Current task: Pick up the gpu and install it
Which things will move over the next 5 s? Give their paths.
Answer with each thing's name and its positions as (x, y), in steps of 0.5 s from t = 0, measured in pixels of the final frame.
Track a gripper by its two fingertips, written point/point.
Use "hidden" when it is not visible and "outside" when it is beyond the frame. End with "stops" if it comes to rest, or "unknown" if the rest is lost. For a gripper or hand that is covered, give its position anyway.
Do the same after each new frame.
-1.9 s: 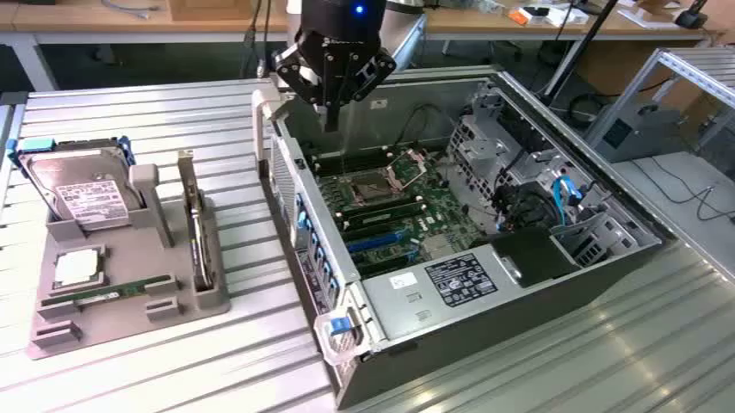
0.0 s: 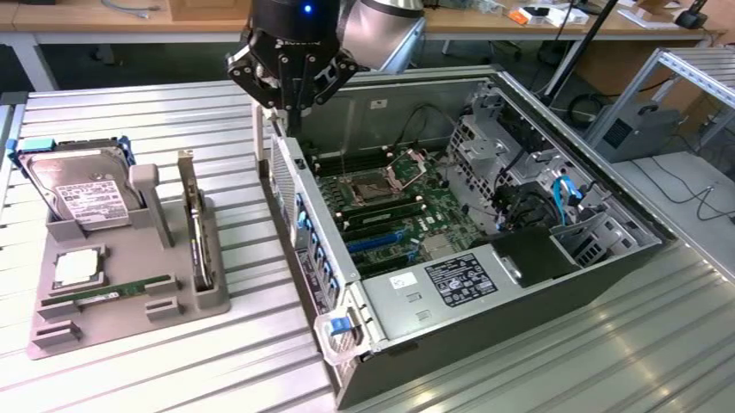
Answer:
gripper: (290, 130)/(289, 130) (284, 131)/(284, 131) (272, 132)/(271, 132) (263, 133)/(263, 133) (256, 134)/(255, 134) (246, 135)/(245, 135) (231, 137)/(230, 137) (221, 138)/(220, 138) (205, 140)/(204, 140) (195, 141)/(195, 141) (195, 141)/(195, 141)

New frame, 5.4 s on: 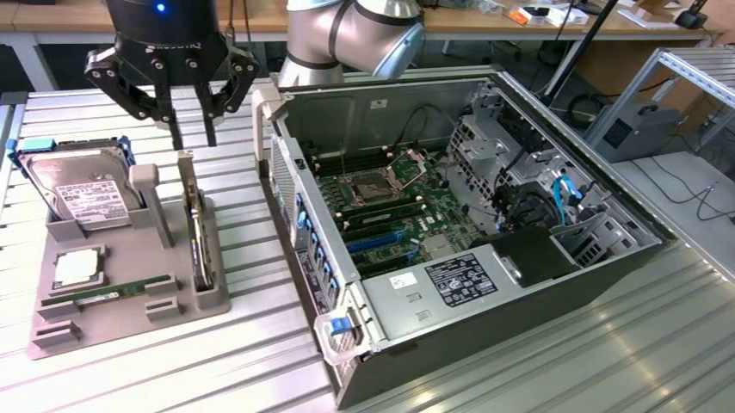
gripper: (213, 139)/(176, 142) (218, 137)/(169, 142) (218, 141)/(169, 146) (218, 144)/(169, 149) (218, 146)/(170, 151) (219, 150)/(171, 155) (219, 153)/(171, 158) (219, 154)/(172, 160) (220, 156)/(173, 162) stops

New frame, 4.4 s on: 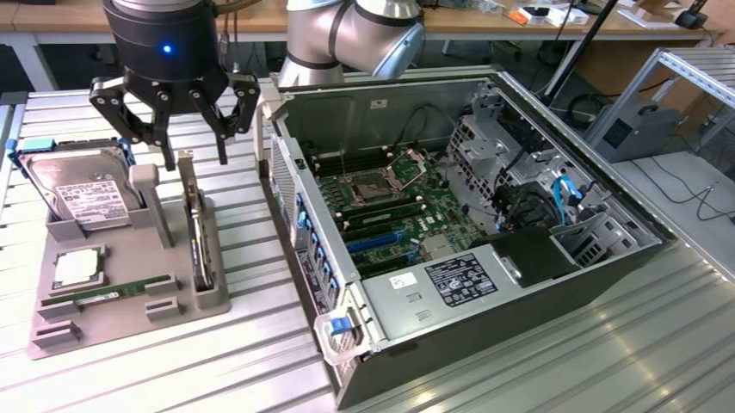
gripper: (220, 158)/(173, 163) (220, 160)/(173, 165) (220, 162)/(174, 168) (221, 164)/(175, 170) (221, 166)/(175, 172) (221, 169)/(176, 175) (222, 172)/(177, 178) (222, 175)/(177, 180) (223, 177)/(178, 183) stops

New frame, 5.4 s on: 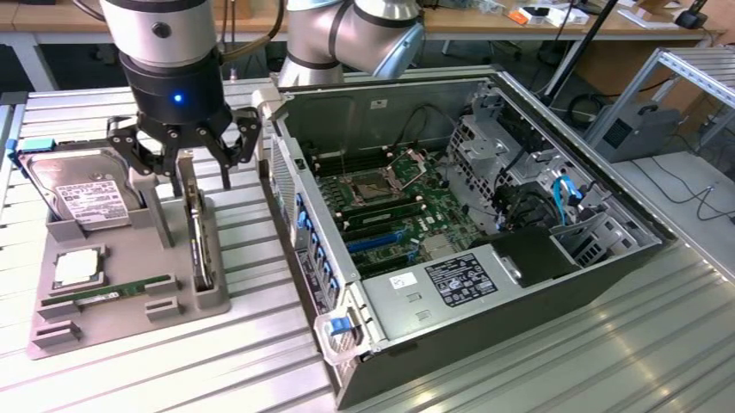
gripper: (224, 184)/(180, 190) (224, 187)/(181, 193) (224, 189)/(181, 195) (225, 191)/(182, 198) (225, 194)/(183, 200) (225, 196)/(183, 202) (226, 198)/(184, 205) (226, 201)/(184, 207) (226, 203)/(185, 209) stops

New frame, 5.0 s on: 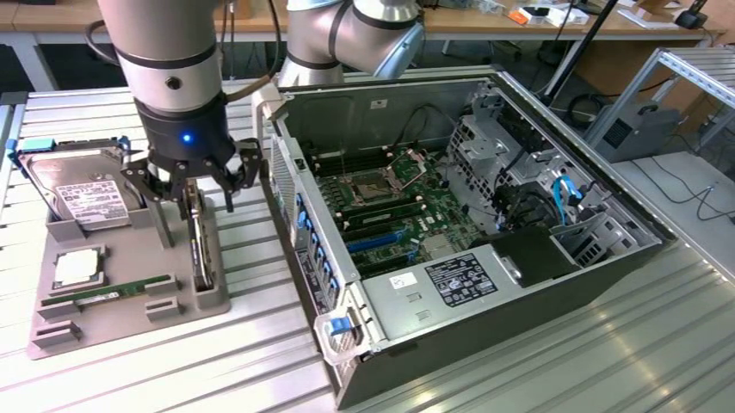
gripper: (227, 208)/(186, 214) (227, 210)/(187, 216) (227, 212)/(187, 218) (228, 214)/(188, 221) (228, 217)/(189, 223) (228, 219)/(189, 226) (229, 220)/(190, 227) (226, 214)/(186, 221) (212, 223)/(172, 229) (212, 225)/(173, 231) (200, 228)/(186, 231)

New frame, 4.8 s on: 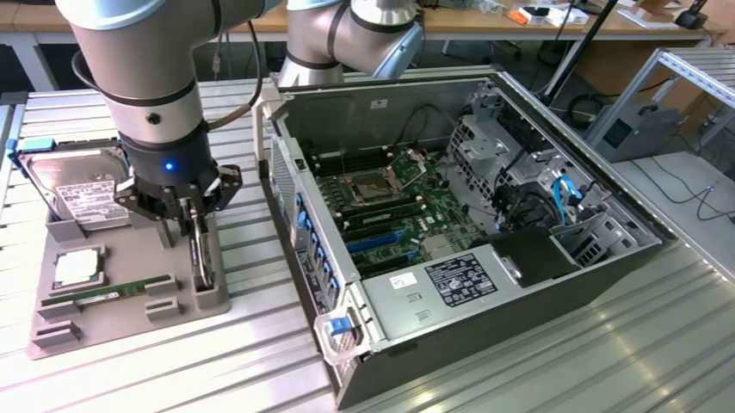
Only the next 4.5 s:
graphics card with metal bracket: (197, 233) (197, 233) (197, 232) (196, 230) (195, 227) (193, 225) (192, 222) (191, 219) (190, 216) (189, 213)
gripper: (204, 227)/(182, 231) (200, 228)/(186, 230) (200, 228)/(186, 230) (199, 224)/(185, 226) (199, 221)/(184, 223) (198, 218)/(183, 220) (197, 214)/(182, 216) (196, 212)/(182, 214) (196, 208)/(181, 211) (195, 206)/(180, 208)

